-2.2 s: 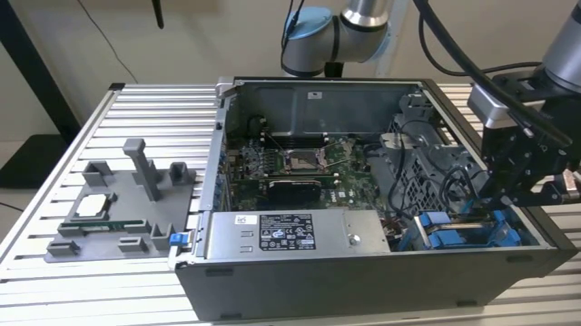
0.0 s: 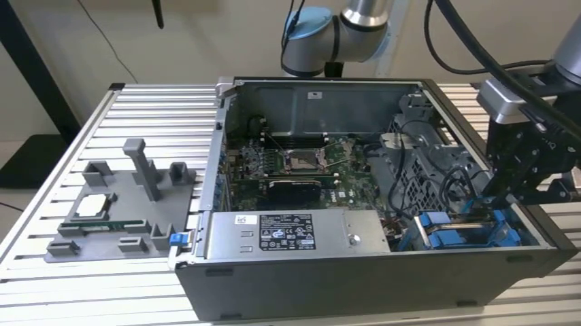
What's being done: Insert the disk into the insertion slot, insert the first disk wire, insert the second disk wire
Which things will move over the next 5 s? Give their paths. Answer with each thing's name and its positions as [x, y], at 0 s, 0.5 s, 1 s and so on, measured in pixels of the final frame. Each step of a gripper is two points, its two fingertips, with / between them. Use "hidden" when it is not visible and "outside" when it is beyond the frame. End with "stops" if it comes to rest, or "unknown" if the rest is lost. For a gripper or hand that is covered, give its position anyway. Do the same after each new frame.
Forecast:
gripper: [482, 168]/[522, 222] [485, 162]/[526, 216] [484, 155]/[522, 209] [491, 147]/[525, 202] [493, 148]/[527, 204] [491, 150]/[524, 206] [492, 152]/[525, 210] [492, 151]/[523, 210] stops

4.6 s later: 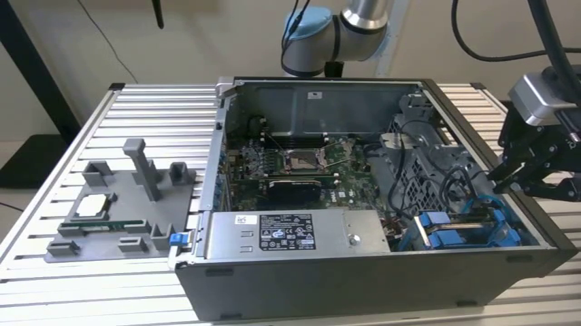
gripper: [490, 151]/[521, 209] [490, 152]/[520, 210] [488, 151]/[517, 209] [488, 151]/[516, 208] [487, 150]/[515, 208] [488, 150]/[515, 208] [489, 150]/[517, 208] [489, 151]/[517, 209] [489, 152]/[516, 210] [488, 152]/[516, 210] [497, 181]/[497, 181]

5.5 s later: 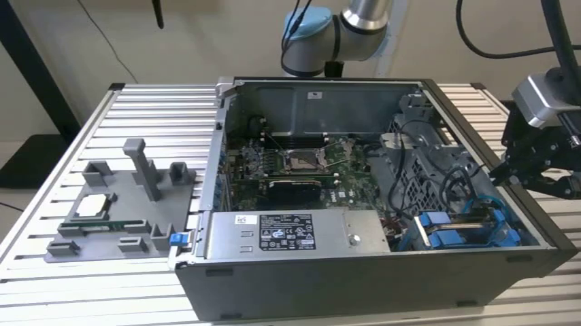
gripper: [499, 178]/[499, 178] [499, 176]/[499, 176] [497, 173]/[497, 173] [494, 170]/[494, 170] [491, 167]/[491, 167] [488, 164]/[488, 164] [482, 163]/[482, 163] [474, 164]/[474, 164] [466, 165]/[466, 165] [460, 166]/[460, 166] [460, 166]/[460, 166]

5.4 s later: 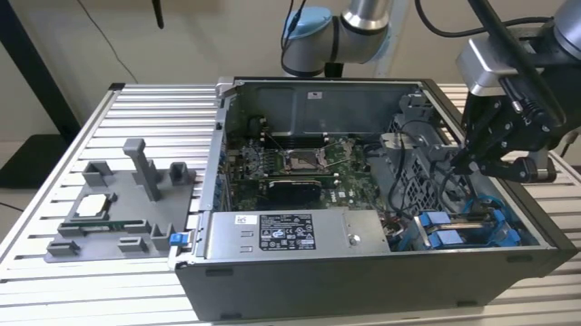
black disk cable: [447, 182] [447, 186] [447, 189] stops
gripper: [460, 167]/[460, 167] [460, 175]/[460, 175] [460, 183]/[460, 183] [462, 191]/[462, 191] [468, 203]/[468, 203] [466, 205]/[466, 205] [460, 196]/[460, 196] [453, 186]/[453, 186] [450, 178]/[450, 178] stops

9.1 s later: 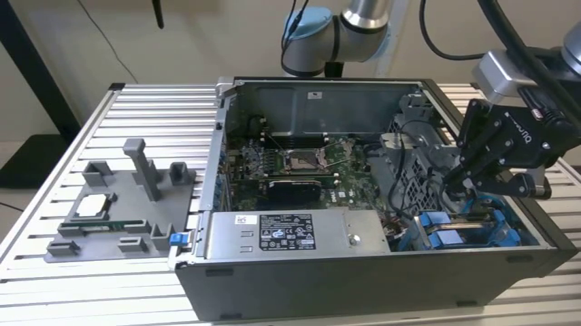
gripper: [452, 185]/[452, 185] [456, 186]/[456, 186] [460, 192]/[460, 192] [459, 197]/[459, 197] [460, 200]/[460, 200] [462, 204]/[462, 204] stops

